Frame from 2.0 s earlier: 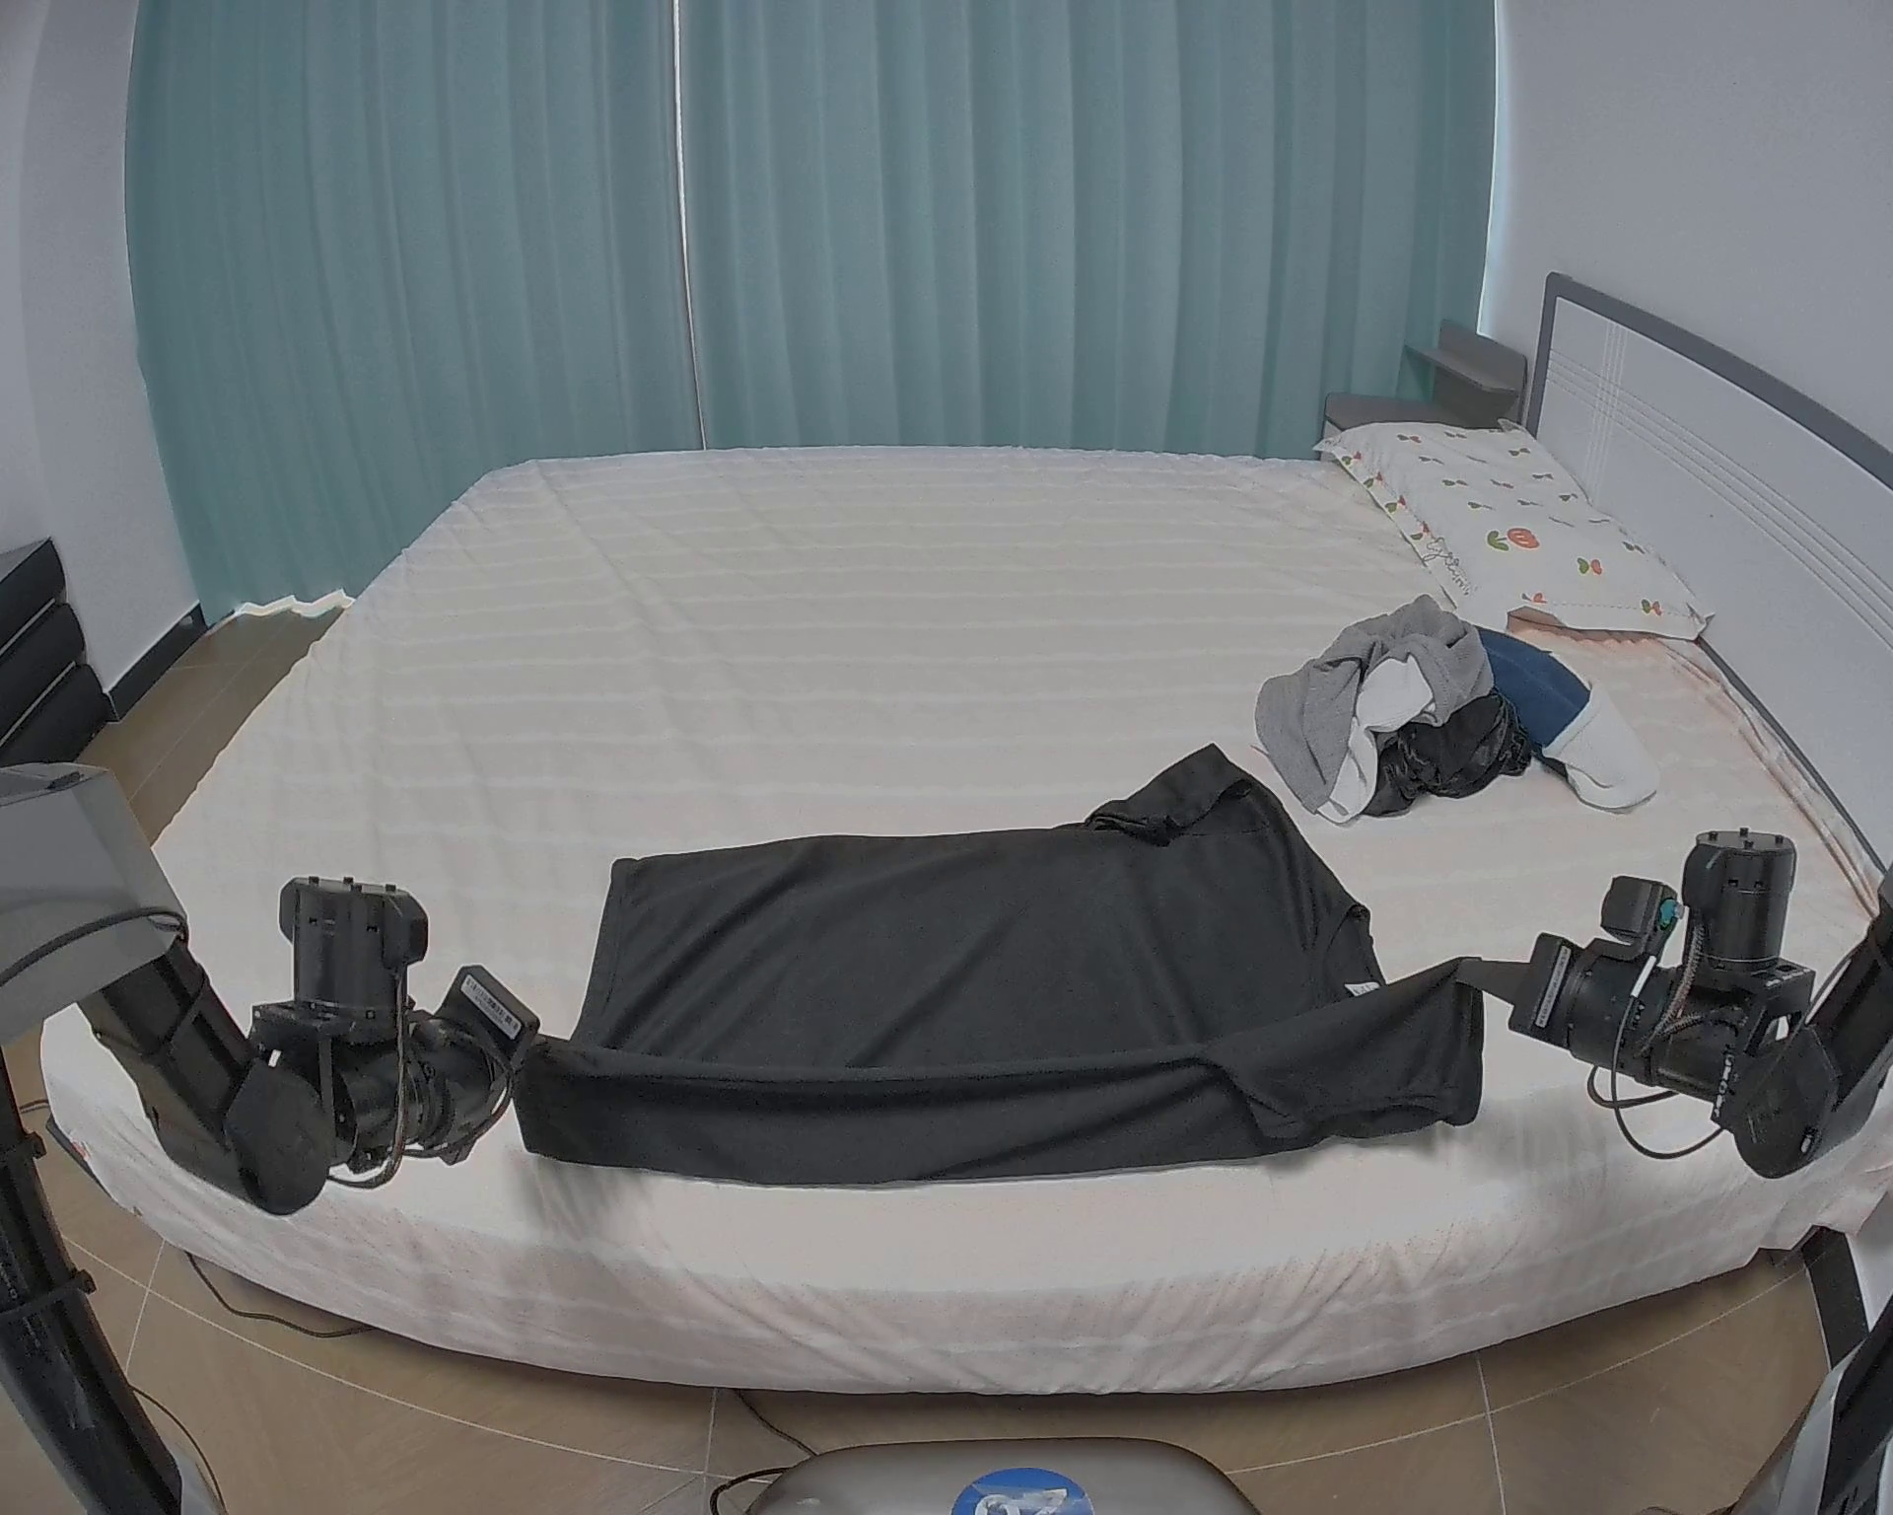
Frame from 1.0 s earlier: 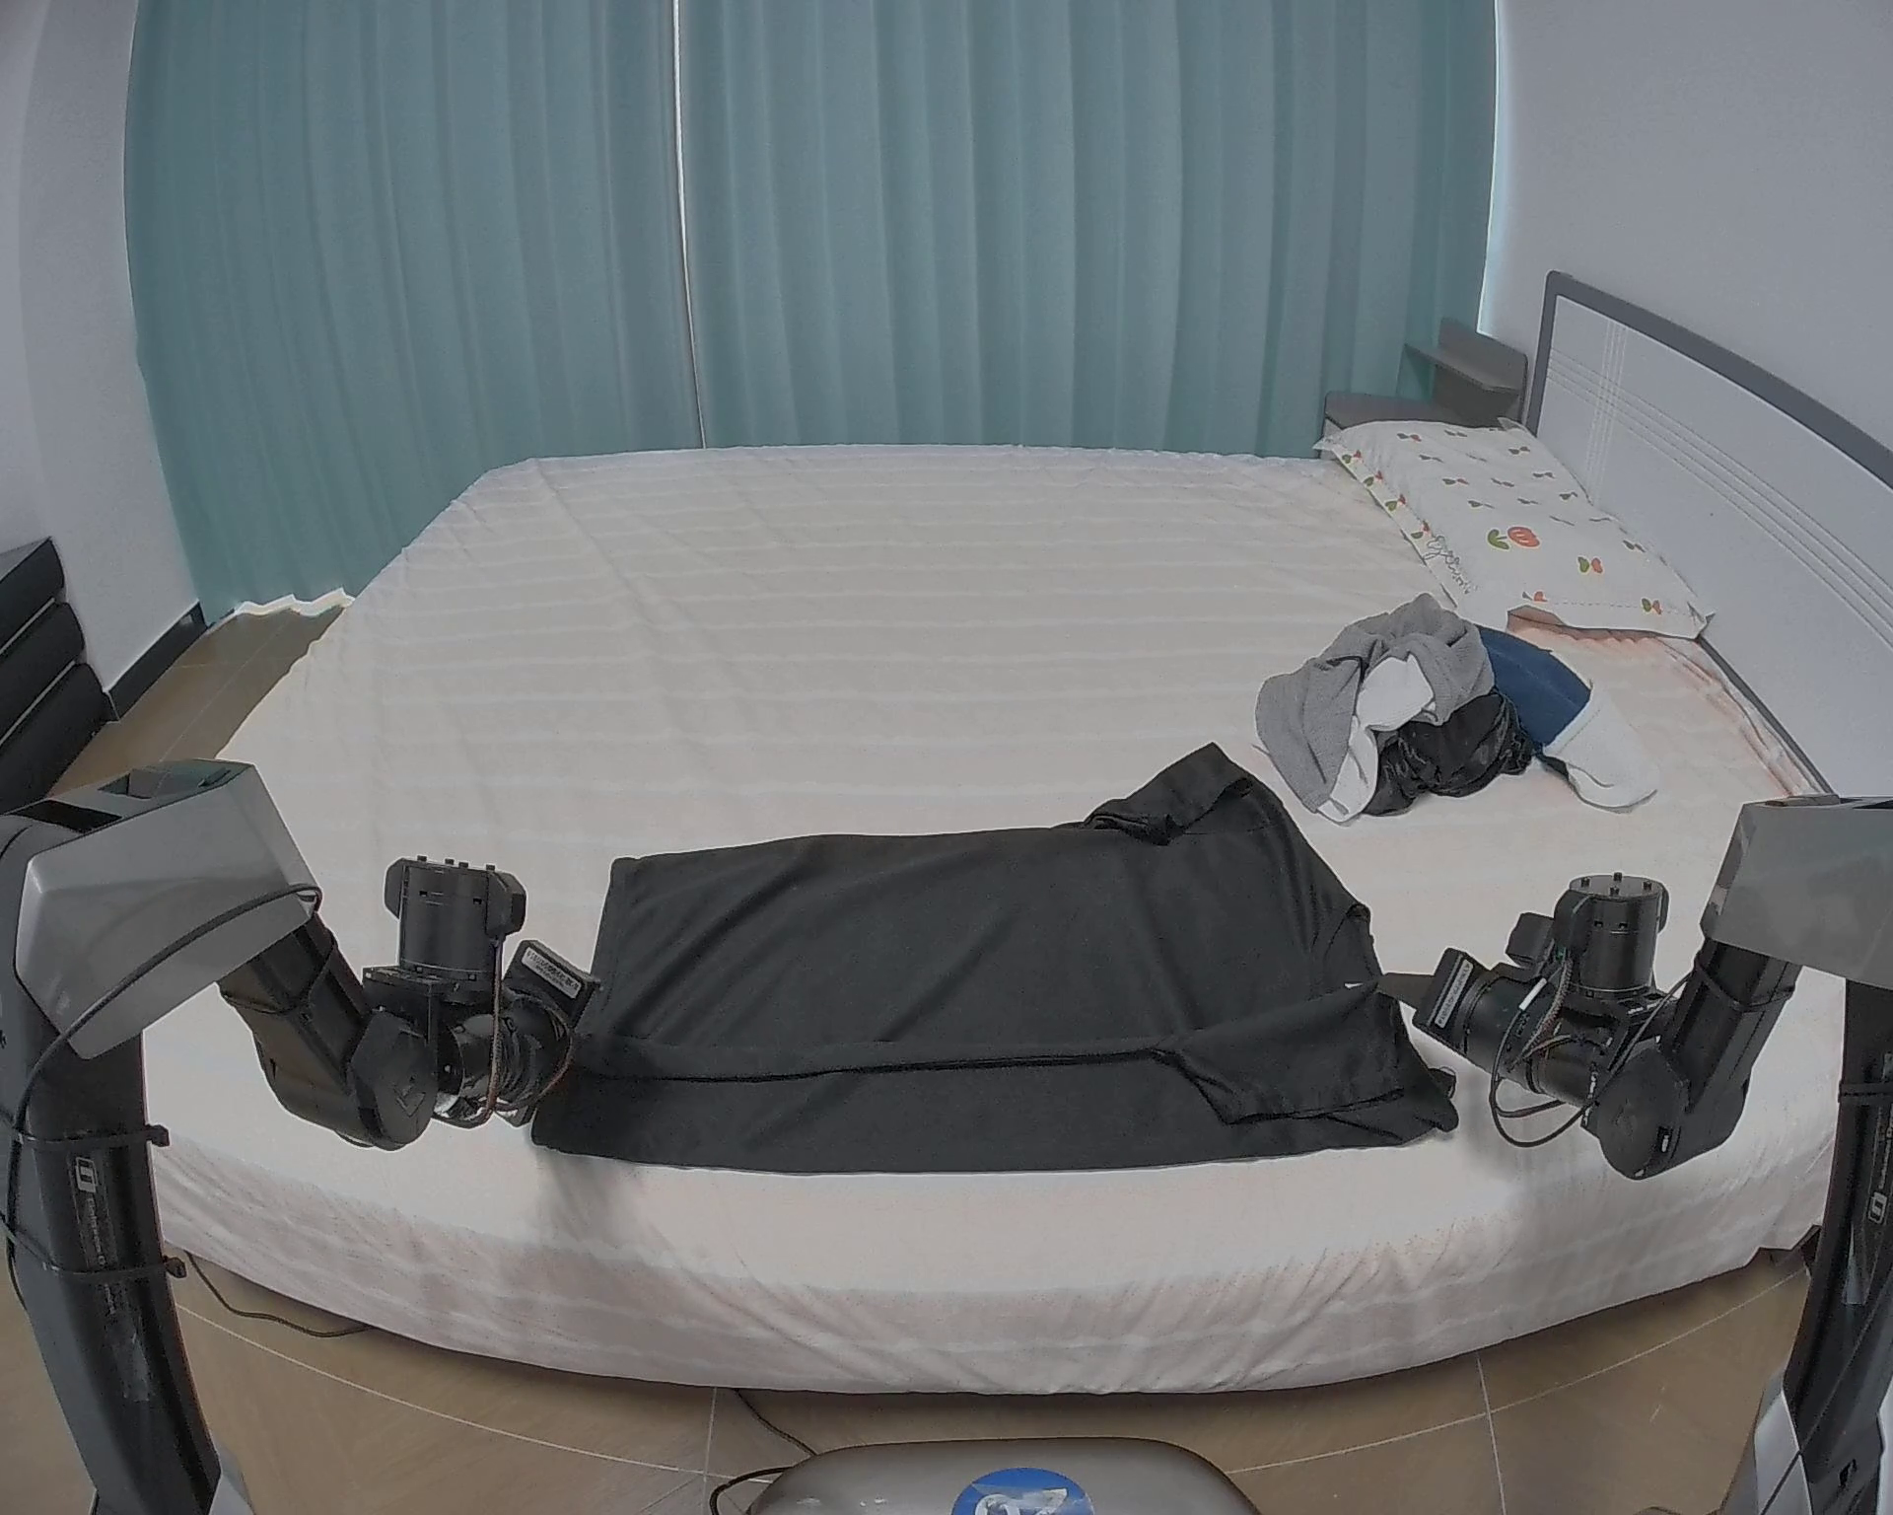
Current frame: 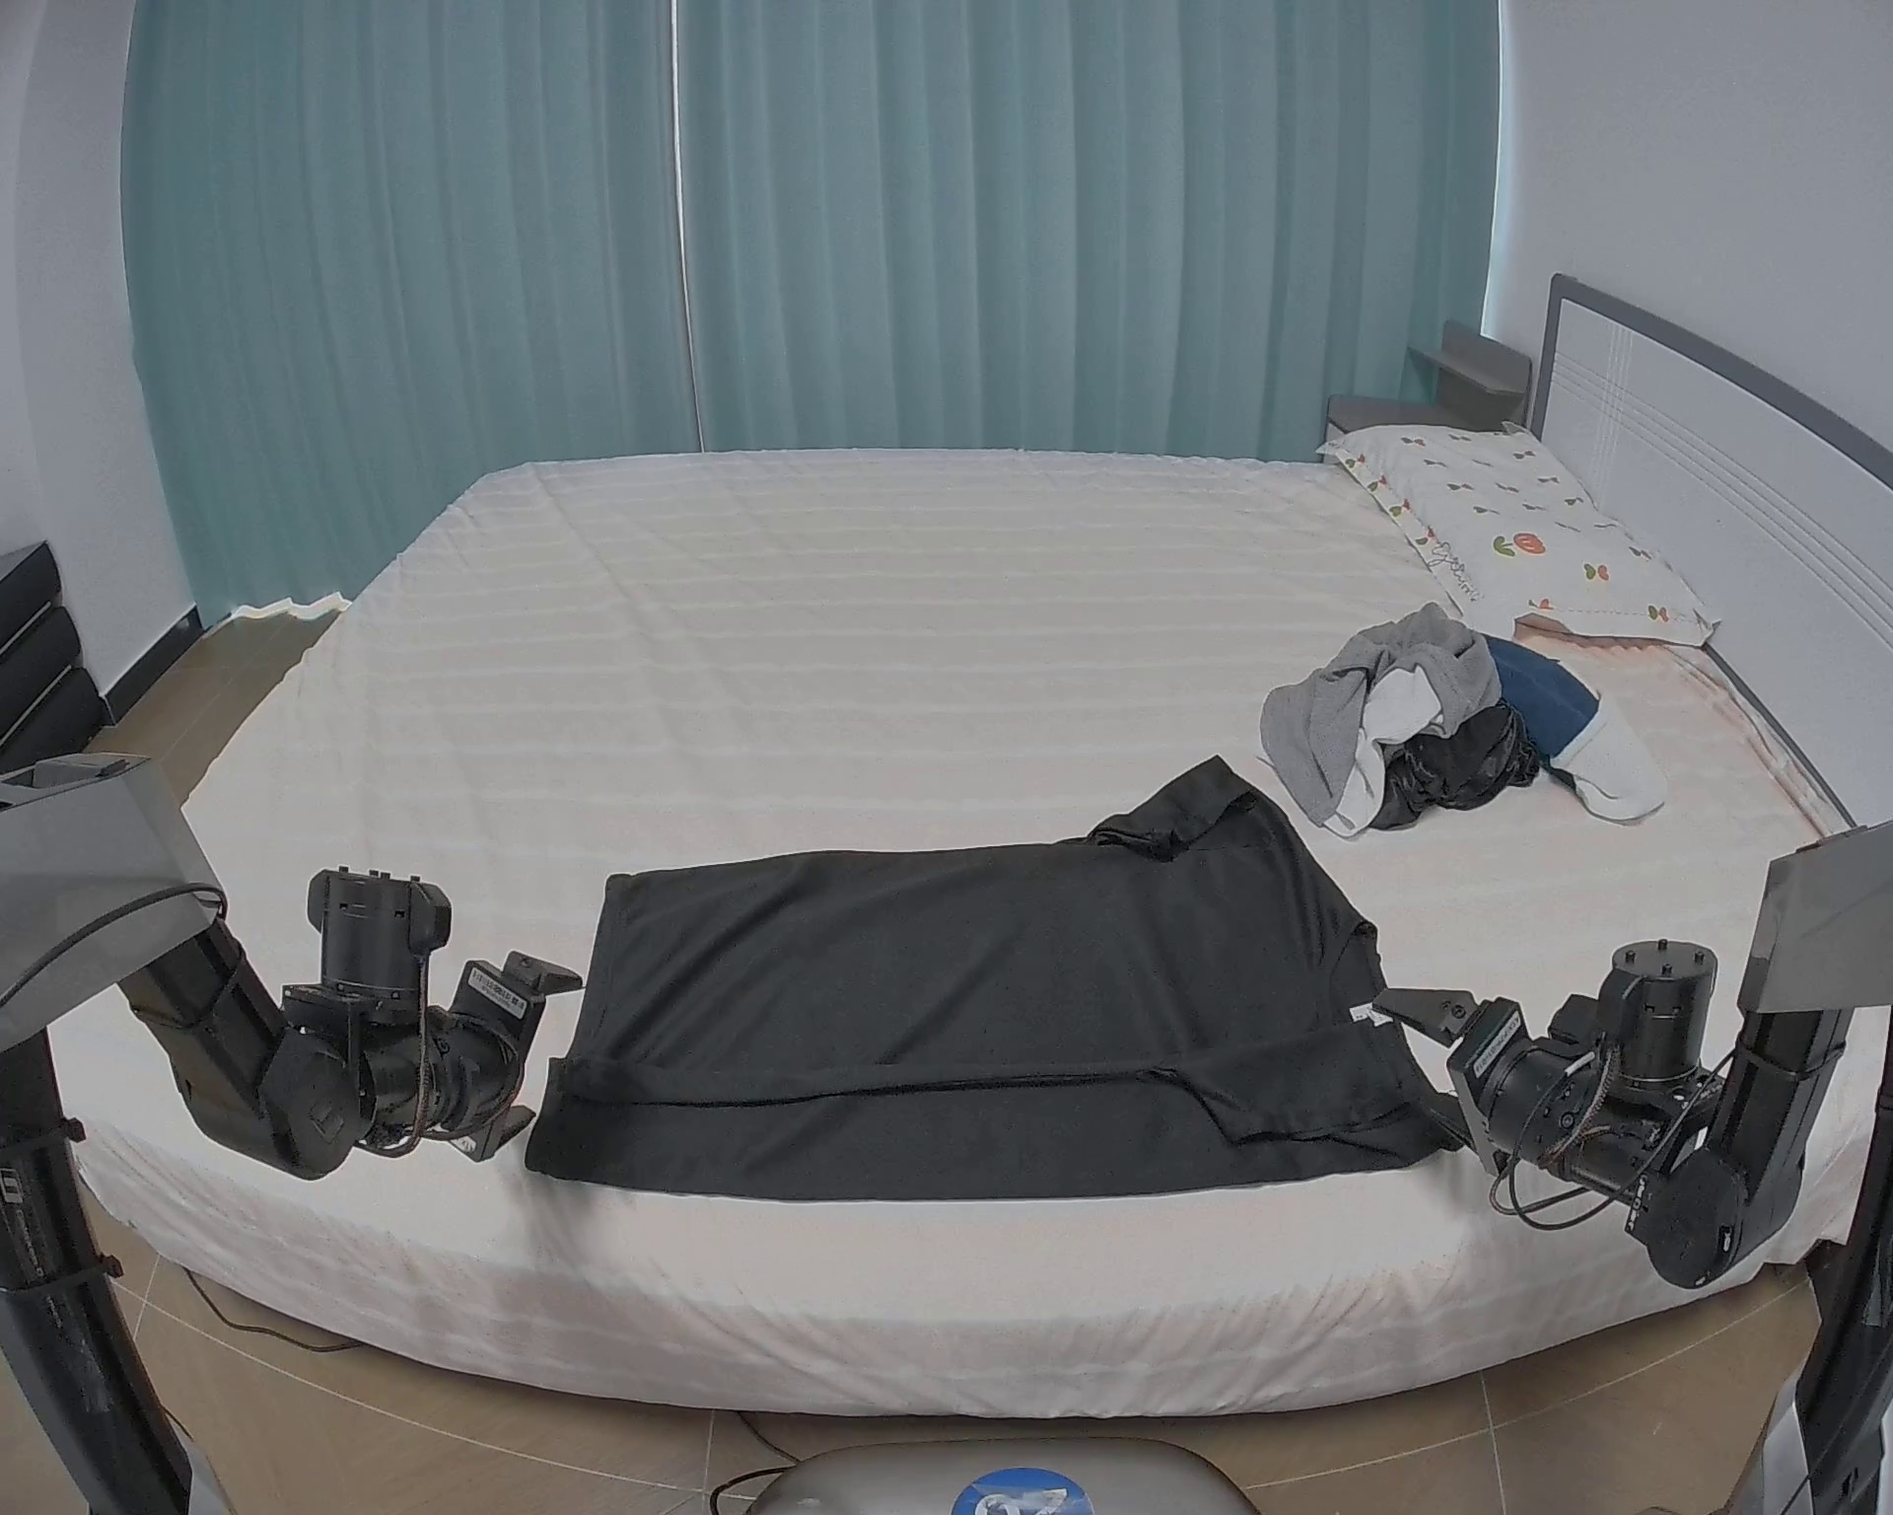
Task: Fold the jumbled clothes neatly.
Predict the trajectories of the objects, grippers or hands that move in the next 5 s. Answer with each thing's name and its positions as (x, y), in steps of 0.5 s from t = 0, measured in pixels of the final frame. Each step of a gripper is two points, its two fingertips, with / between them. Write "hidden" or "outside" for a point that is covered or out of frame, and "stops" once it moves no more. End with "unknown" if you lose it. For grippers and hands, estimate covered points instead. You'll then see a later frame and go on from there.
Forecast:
robot's left gripper: (530, 1109)/(576, 985) (542, 1133)/(605, 1019) (612, 1142)/(687, 1034) (582, 1090)/(658, 989) (530, 1043)/(573, 926) (523, 1079)/(565, 958) stops
robot's right gripper: (1383, 996)/(1426, 1093) (1349, 1060)/(1402, 1146) (1337, 1071)/(1391, 1155) (1336, 1067)/(1390, 1151) (1339, 1066)/(1393, 1150) (1295, 1082)/(1358, 1161) (1272, 1079)/(1338, 1157) (1281, 1081)/(1347, 1156) (1316, 1106)/(1320, 1110) (1321, 1093)/(1325, 1097) (1297, 1121)/(1370, 1183)

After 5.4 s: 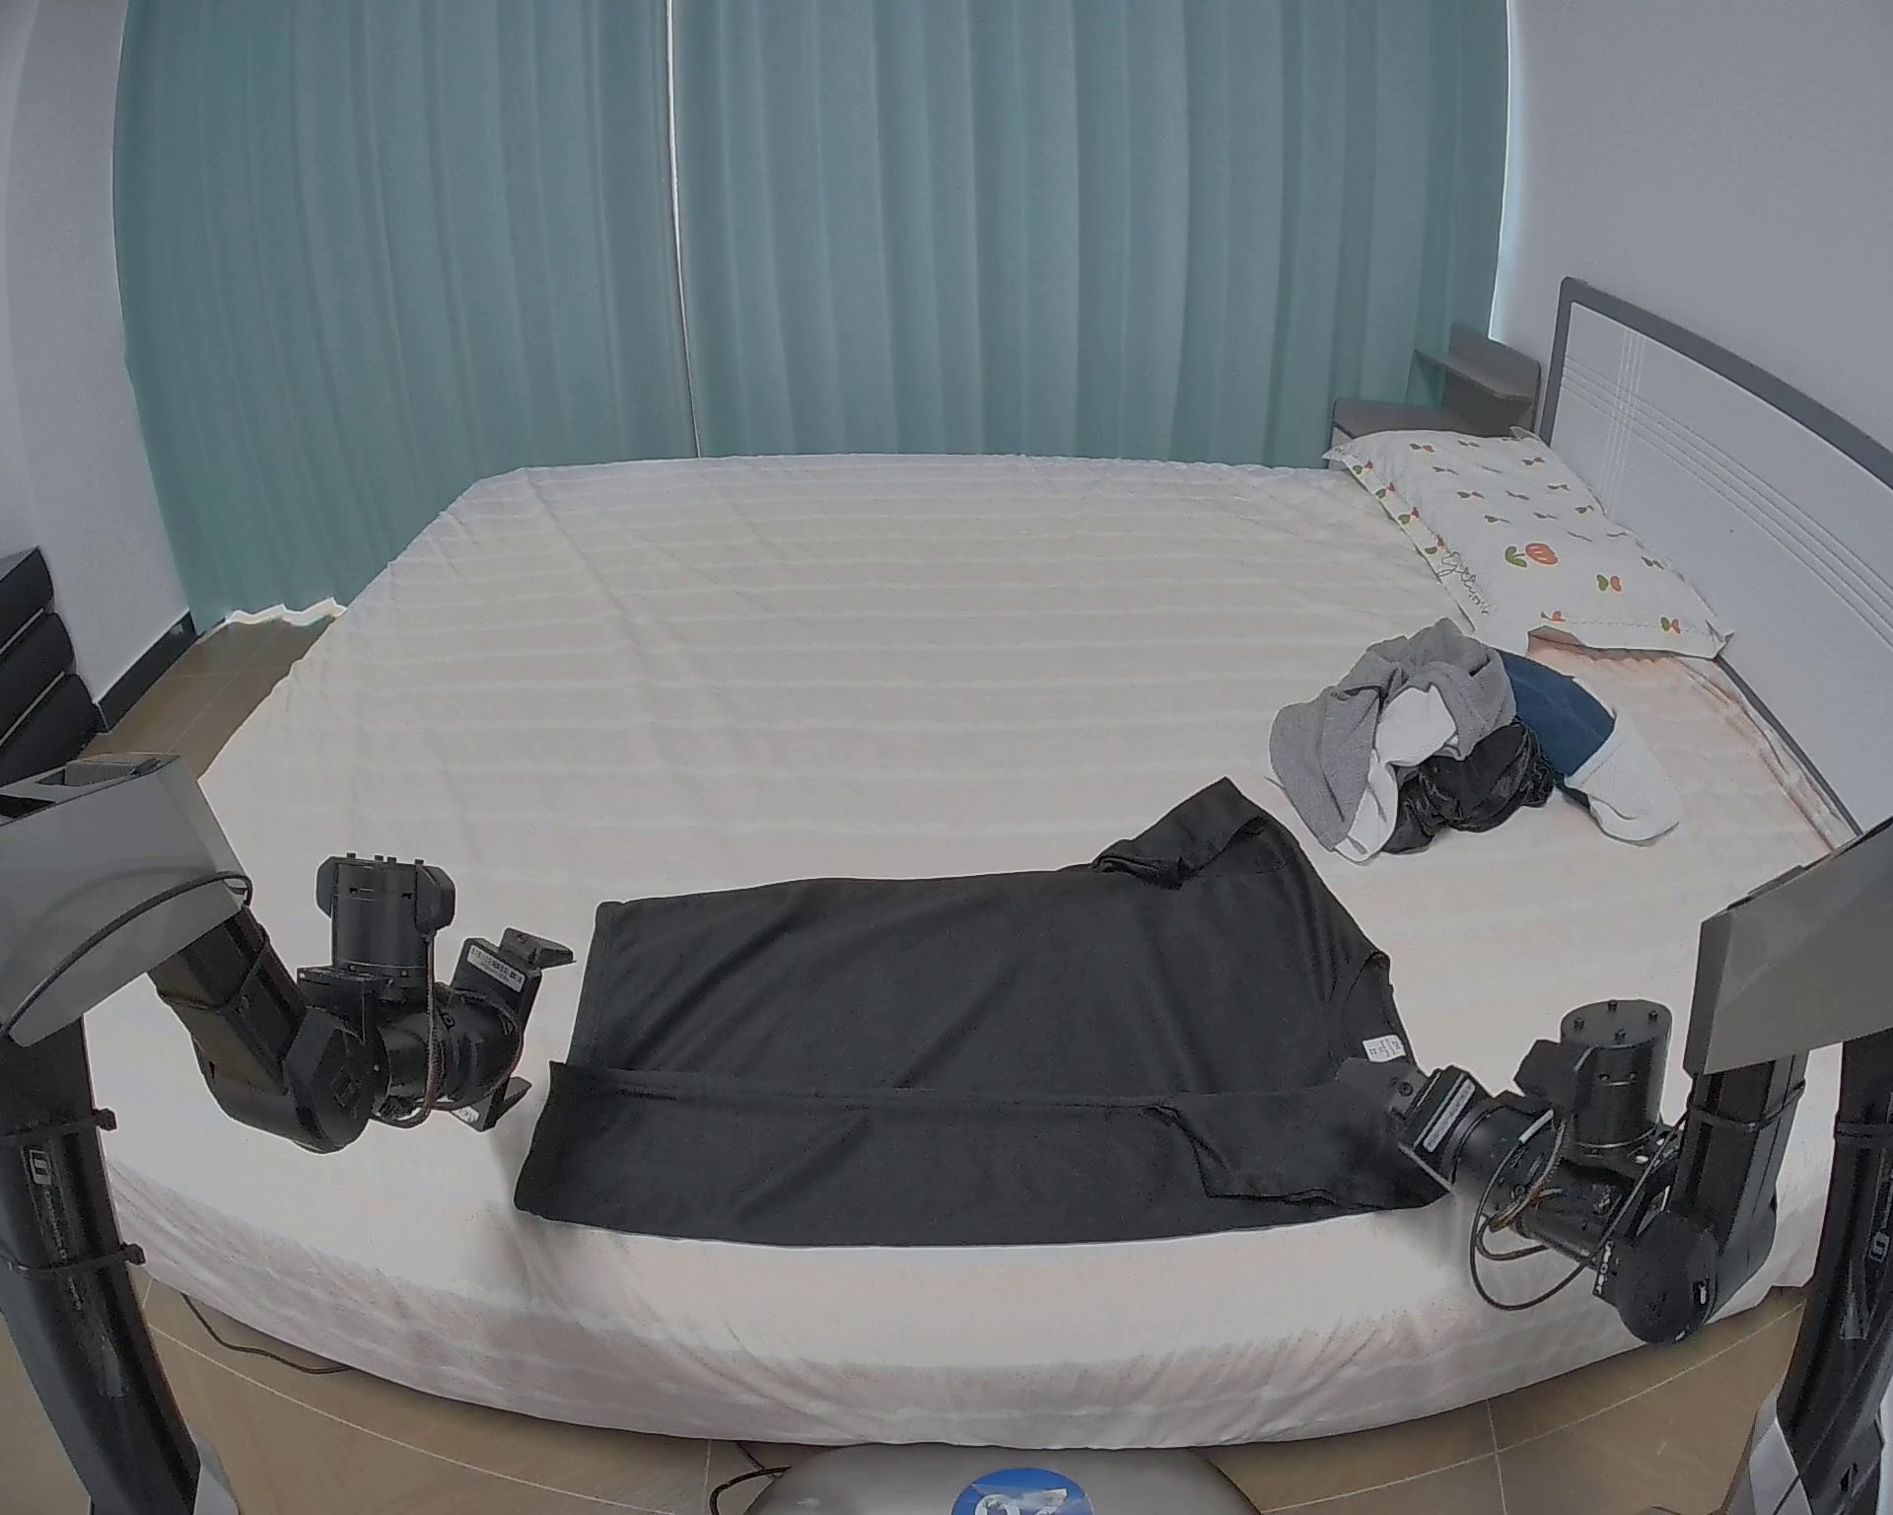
black T-shirt: (1012, 1045) (1014, 1083) stops
robot's left gripper: (524, 1077)/(565, 955) (522, 1083)/(566, 962) (508, 1138)/(580, 1040) (532, 1153)/(612, 1060) (554, 1133)/(558, 1128) (553, 1140)/(558, 1135) (553, 1137)/(558, 1132) (552, 1134)/(557, 1129) (549, 1141)/(554, 1136) (547, 1144)/(552, 1139) (520, 1115)/(525, 1109)
robot's right gripper: (1356, 1051)/(1429, 1122) (1352, 1043)/(1421, 1114) (1346, 1079)/(1418, 1145) (1349, 1084)/(1421, 1150) (1348, 1081)/(1424, 1141) (1358, 1090)/(1435, 1136) (1365, 1086)/(1439, 1131) (1382, 1136)/(1417, 1152) (1418, 1093)/(1422, 1096) (1411, 1063)/(1415, 1066) (1419, 1066)/(1422, 1069)

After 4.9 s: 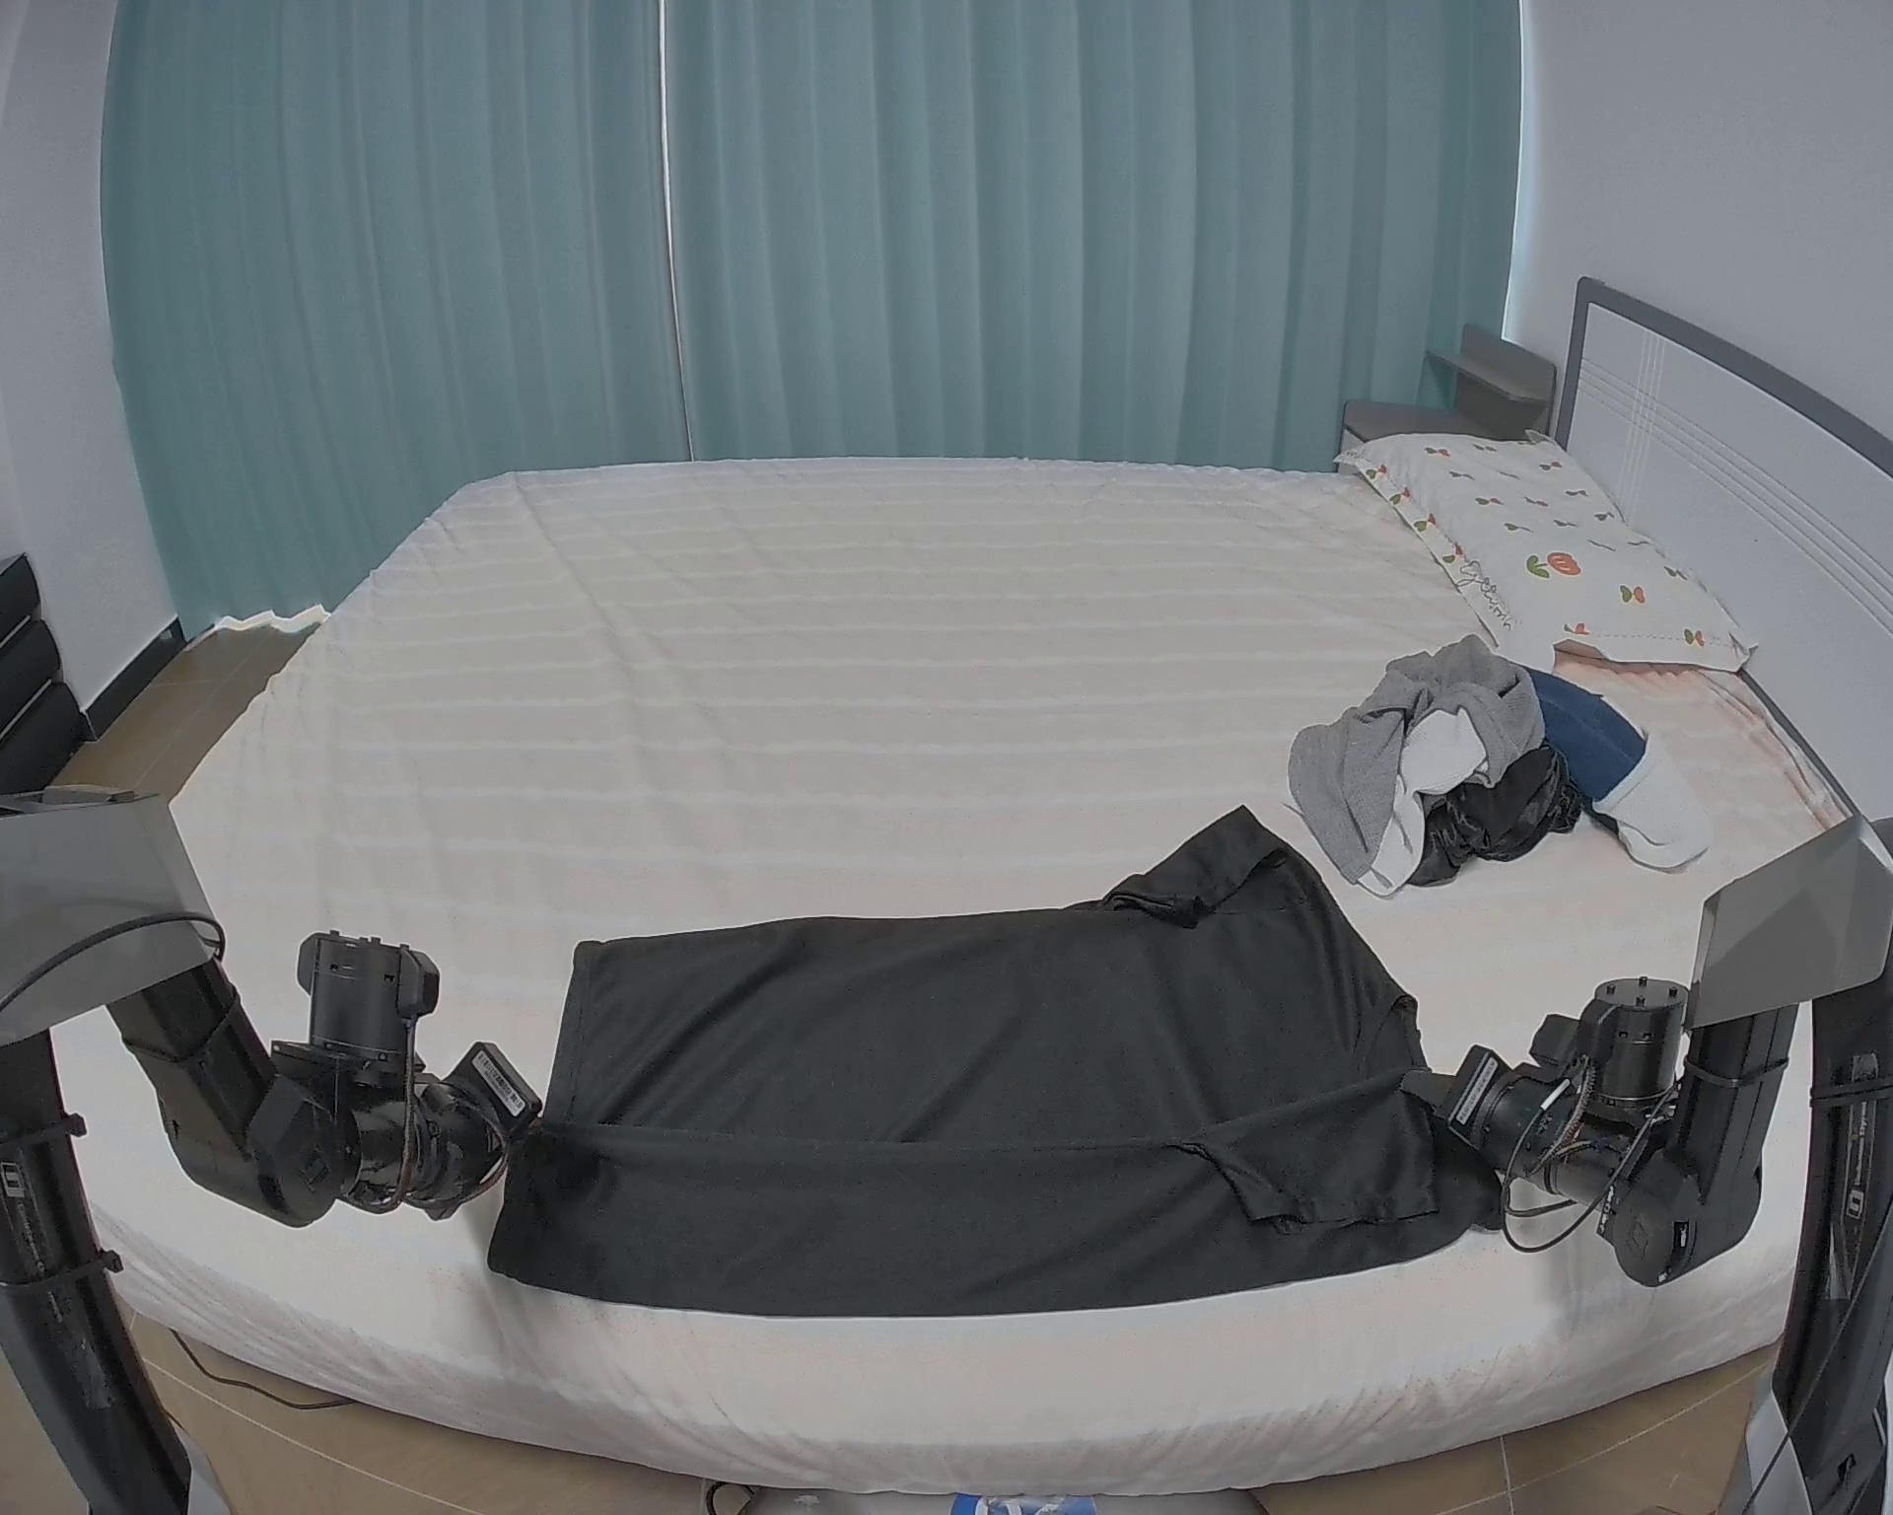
robot's left gripper: (526, 1123)/(531, 1118) (499, 1100)/(504, 1095) (467, 1109)/(473, 1104) (470, 1112)/(476, 1108) (525, 1093)/(530, 1087) (542, 1115)/(549, 1107) (495, 1155)/(569, 1056) (476, 1143)/(544, 1040) (480, 1131)/(547, 1027) (520, 1011)/(586, 903) (583, 958)/(658, 871)
robot's right gripper: (1416, 1068)/(1419, 1071) (1442, 1063)/(1446, 1066) (1488, 1054)/(1491, 1056) (1485, 1060)/(1488, 1063) (1445, 1048)/(1448, 1050) (1420, 1066)/(1426, 1070) (1410, 1027)/(1461, 1097) (1438, 1005)/(1481, 1083) (1436, 1003)/(1479, 1081) (1429, 1024)/(1473, 1102) (1415, 1049)/(1458, 1128)

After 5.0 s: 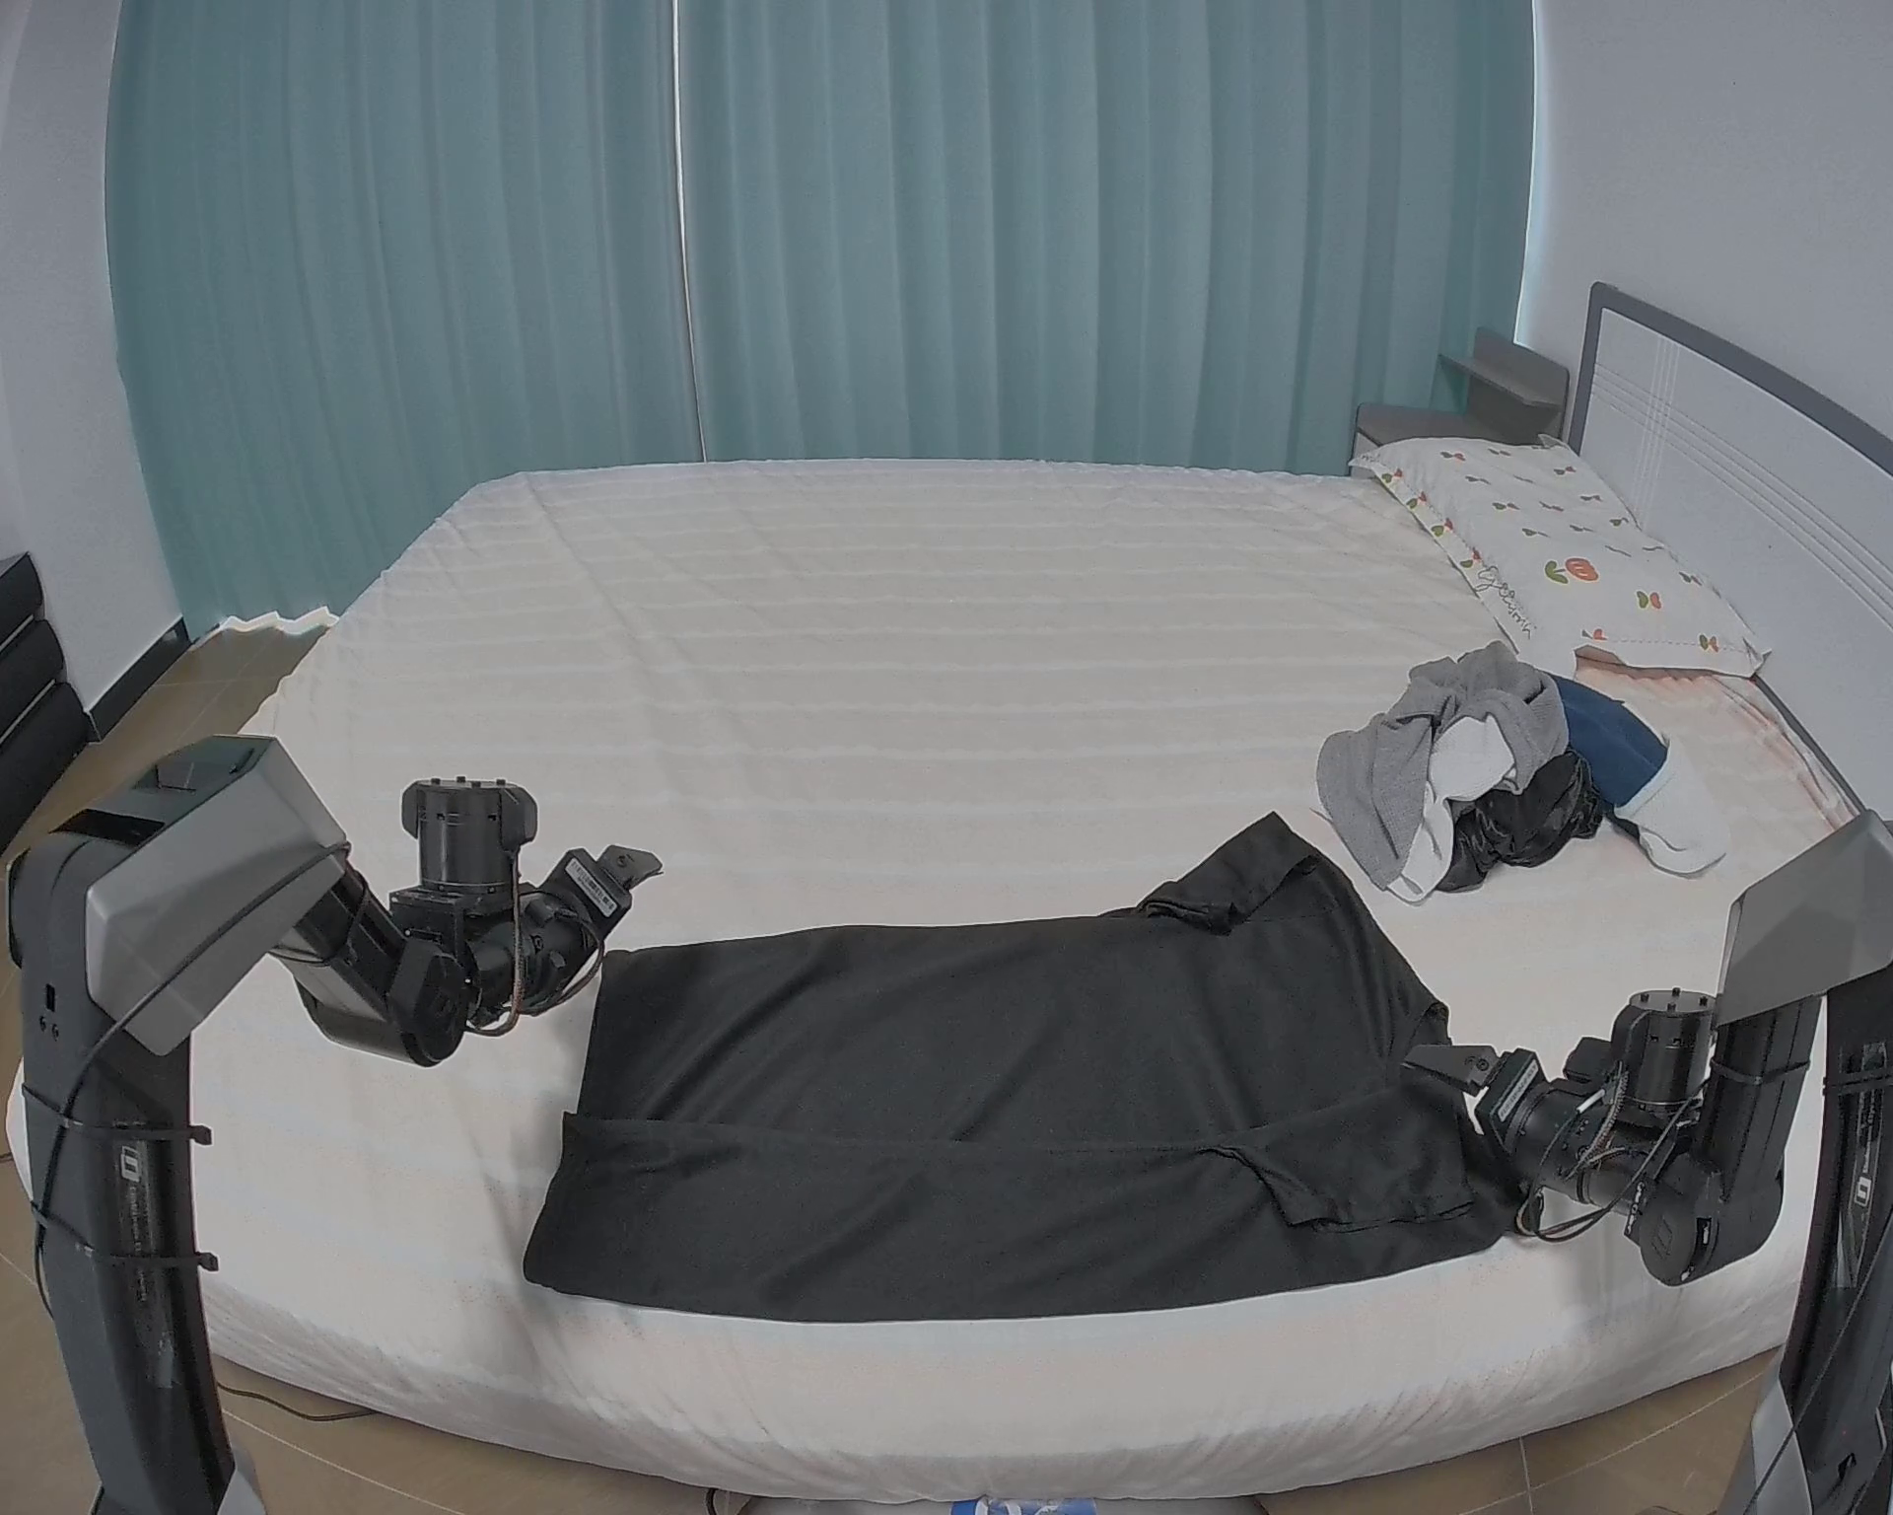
robot's left gripper: (583, 958)/(658, 871) (602, 987)/(683, 912) (619, 953)/(623, 948) (606, 928)/(610, 923) (604, 932)/(609, 926) (603, 939)/(607, 934) (599, 940)/(603, 934) (599, 942)/(603, 937) (597, 933)/(601, 927) (572, 904)/(575, 898) (566, 898)/(570, 892)
robot's right gripper: (1415, 1049)/(1458, 1128) (1401, 1062)/(1446, 1140) (1398, 1047)/(1445, 1124) (1384, 1008)/(1447, 1072) (1423, 935)/(1496, 992) (1368, 846)/(1447, 898) (1306, 828)/(1389, 875) (1306, 855)/(1361, 886) (1347, 855)/(1352, 858) (1368, 823)/(1373, 827) (1386, 831)/(1390, 835)

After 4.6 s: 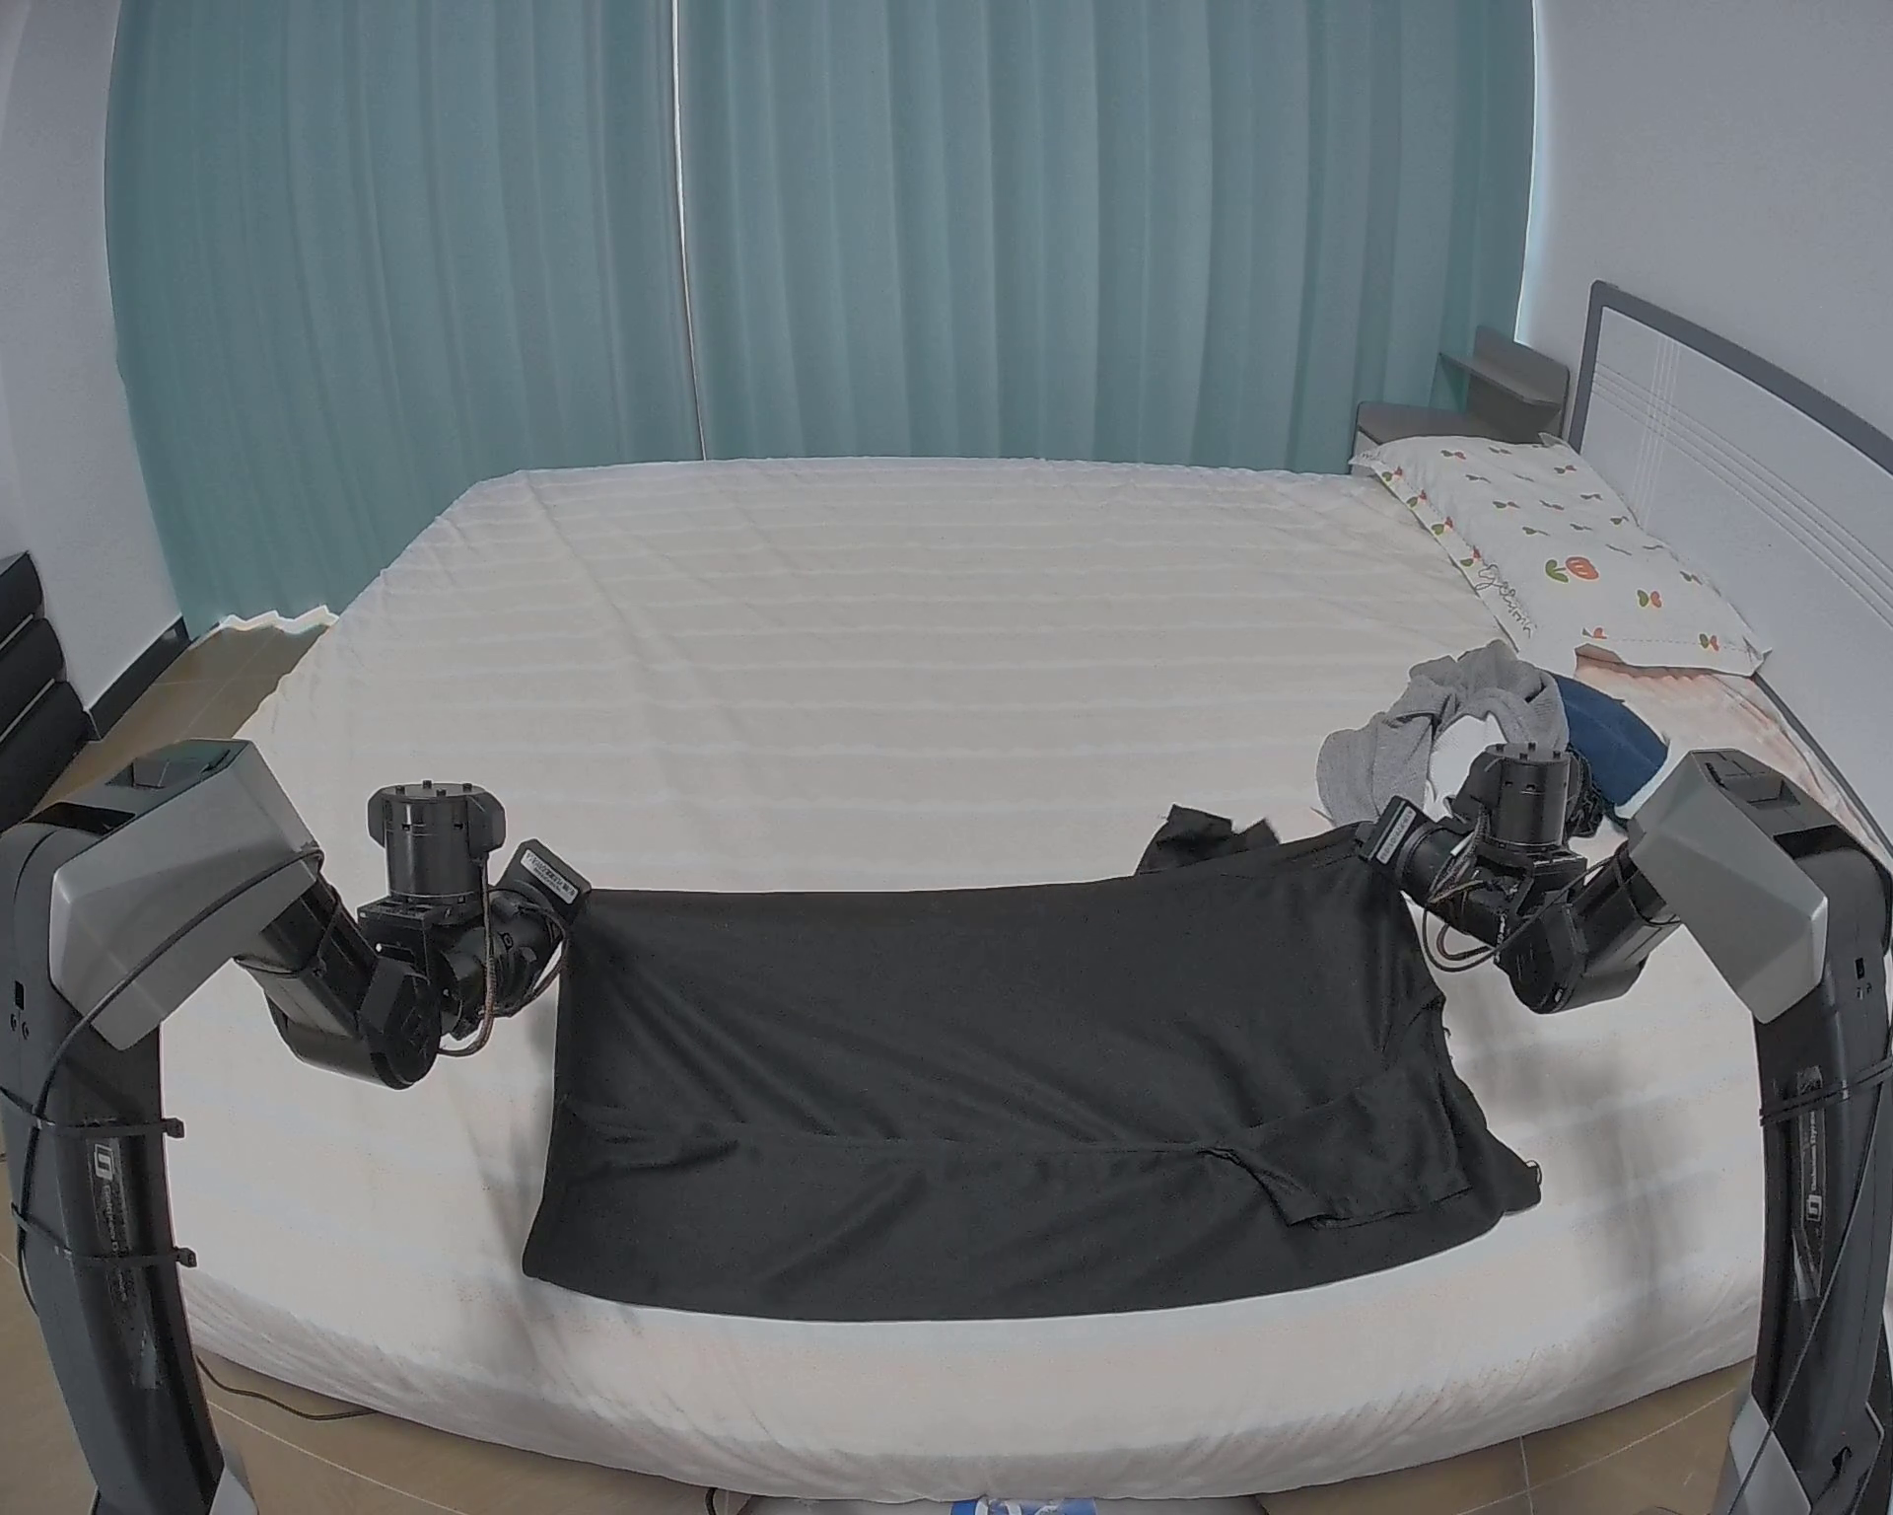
black T-shirt: (1044, 1077) (1041, 1086) (1041, 1098) (1041, 1110) (1045, 1139) (1047, 1158) (1047, 1160) (1045, 1143) (1039, 1100) (1035, 1067) (1035, 1048)
robot's left gripper: (568, 901)/(572, 895) (566, 900)/(571, 894) (564, 924)/(568, 918) (548, 952)/(552, 947) (540, 1043)/(546, 1040) (550, 1111)/(556, 1109) (487, 1143)/(589, 1097) (489, 1137)/(566, 1049) (520, 1212)/(595, 1119) (533, 1197)/(611, 1107) (572, 1150)/(653, 1061)
robot's right gripper: (1373, 824)/(1377, 827) (1385, 842)/(1389, 846) (1389, 886)/(1393, 890) (1409, 912)/(1413, 915) (1425, 1014)/(1430, 1015) (1440, 1080)/(1445, 1081) (1415, 1040)/(1493, 1062) (1447, 969)/(1501, 1043) (1452, 1050)/(1494, 1149) (1438, 1072)/(1484, 1170) (1410, 1069)/(1463, 1160)

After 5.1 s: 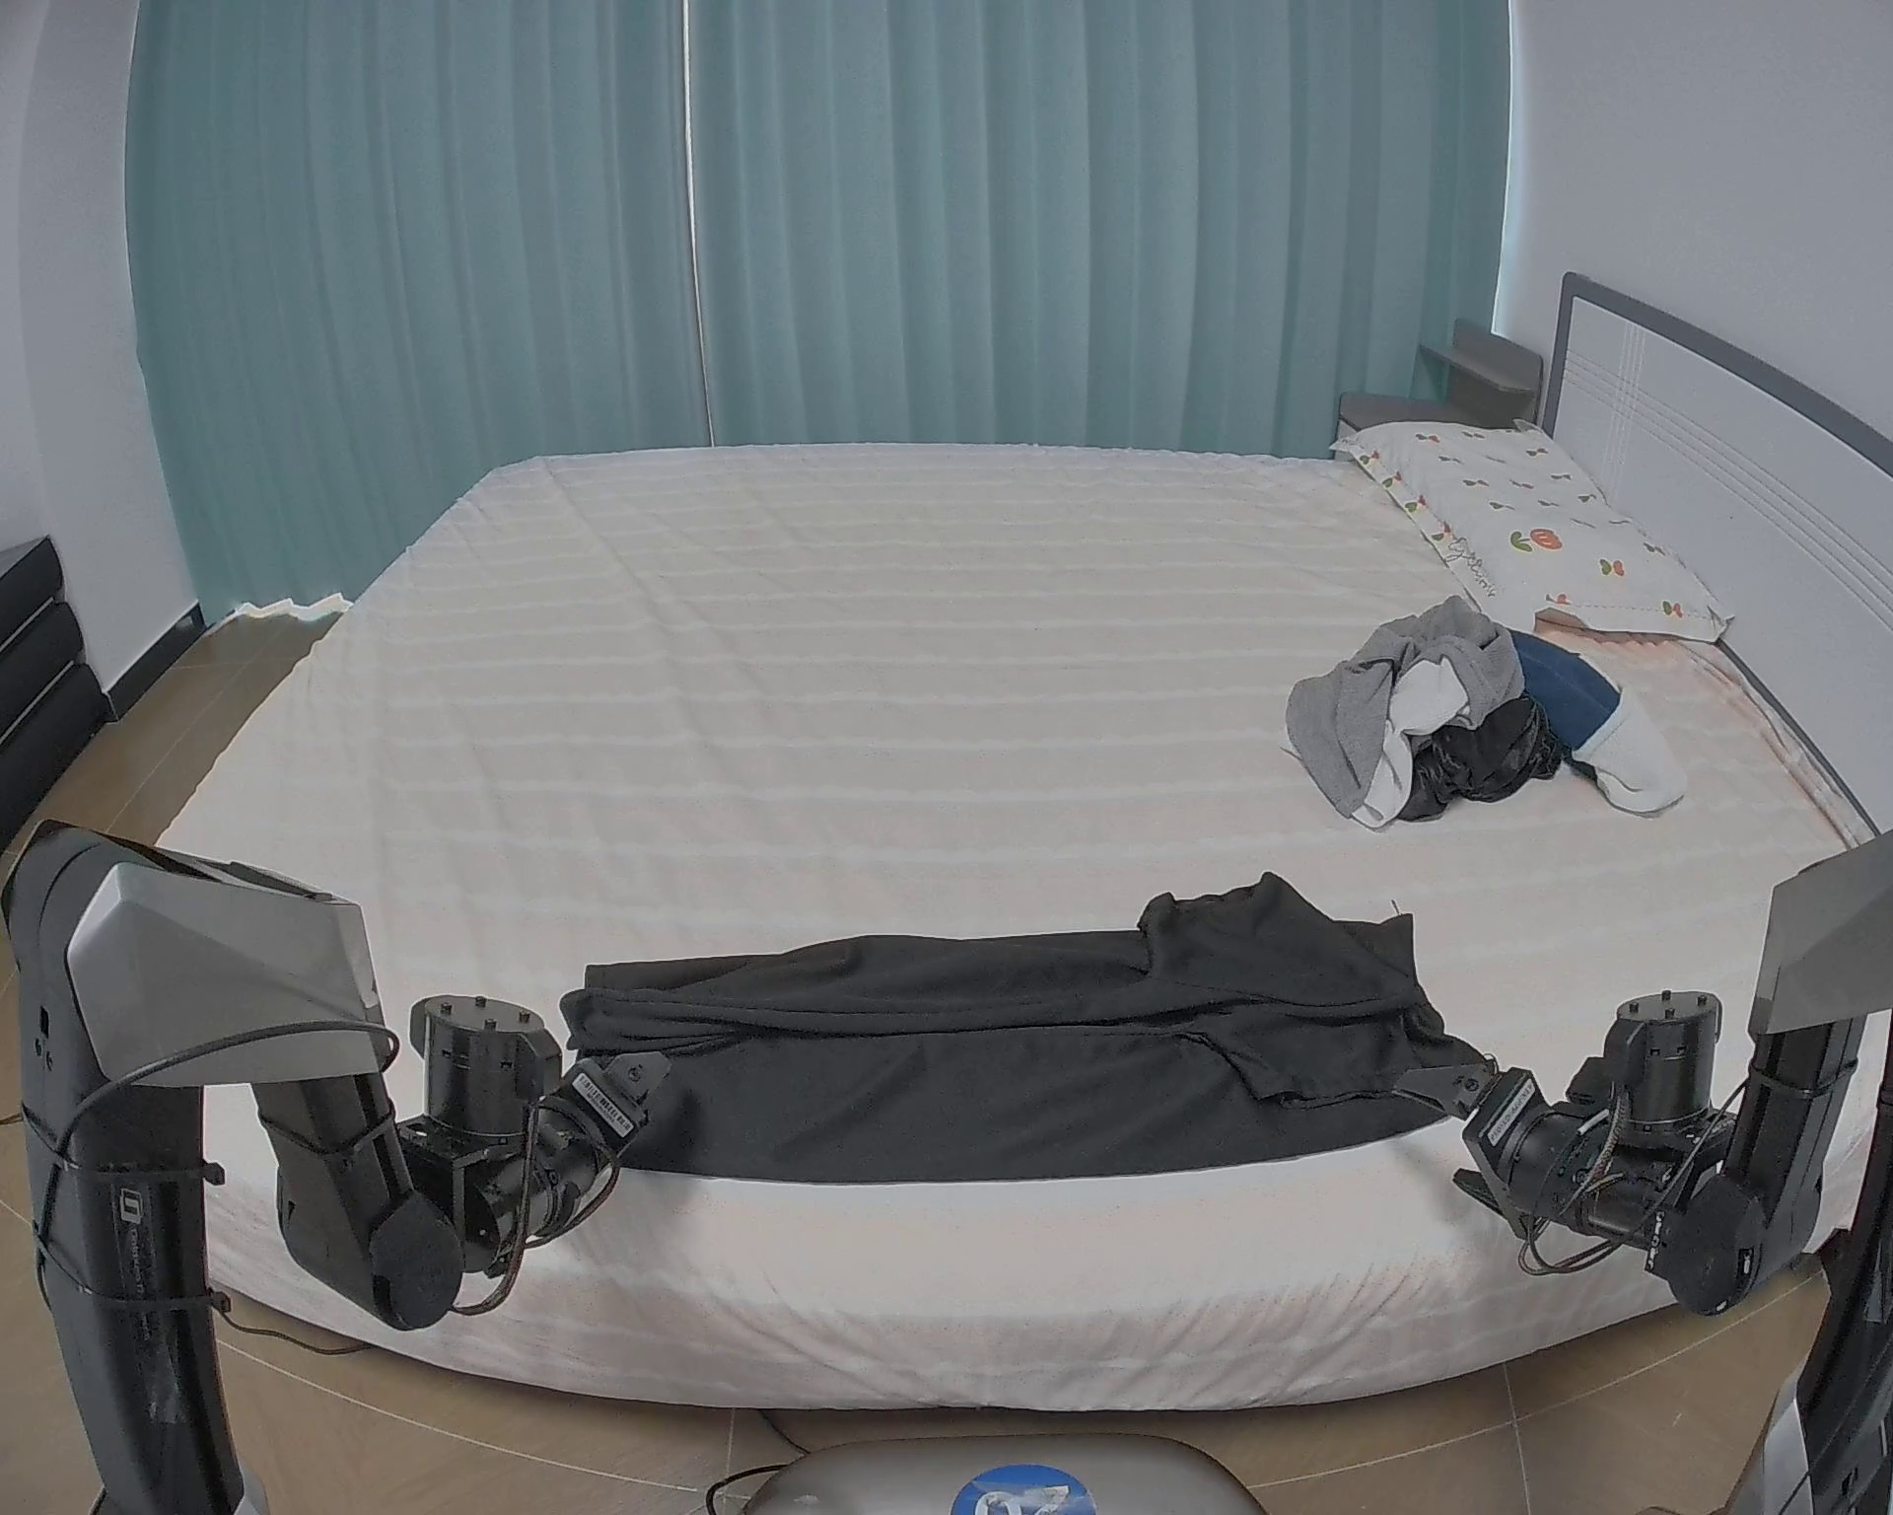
black T-shirt: (1035, 1045) (1035, 1045) (1035, 1045) (1028, 1046) (1022, 1060) (1017, 1091) stops
robot's left gripper: (580, 1150)/(663, 1062) (609, 1114)/(614, 1108) (606, 1111)/(611, 1105) (588, 1105)/(593, 1099) (559, 1107)/(564, 1101) (547, 1159)/(570, 1135) (516, 1180)/(592, 1086) (494, 1144)/(552, 1036) (495, 1145)/(552, 1038) (503, 1119)/(559, 1011) (508, 1115)/(559, 1004)
robot's right gripper: (1407, 1072)/(1461, 1164) (1377, 1061)/(1436, 1148) (1379, 1057)/(1398, 1085) (1402, 1081)/(1405, 1085) (1418, 1118)/(1422, 1123) (1408, 1166)/(1426, 1186) (1402, 1088)/(1463, 1171) (1400, 1044)/(1451, 1137) (1422, 1061)/(1469, 1154) (1457, 1002)/(1493, 1104) (1455, 1013)/(1491, 1114)

